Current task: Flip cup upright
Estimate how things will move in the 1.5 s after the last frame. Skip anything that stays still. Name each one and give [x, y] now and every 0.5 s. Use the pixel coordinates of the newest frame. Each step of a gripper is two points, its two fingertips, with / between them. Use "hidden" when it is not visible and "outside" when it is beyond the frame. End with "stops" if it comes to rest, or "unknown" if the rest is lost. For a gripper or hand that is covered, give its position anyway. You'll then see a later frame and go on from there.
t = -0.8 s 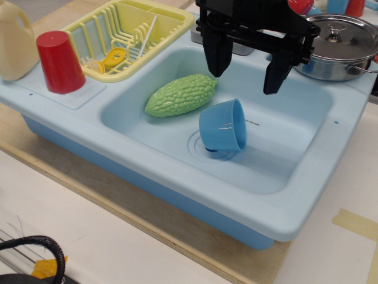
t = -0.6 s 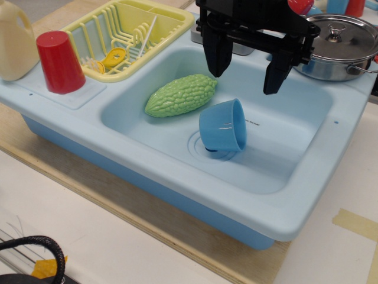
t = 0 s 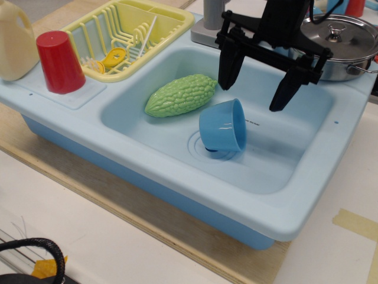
black robot gripper: [225, 89]/[275, 111] [209, 105]/[258, 124] [197, 107]/[243, 125] [196, 119]/[231, 123]

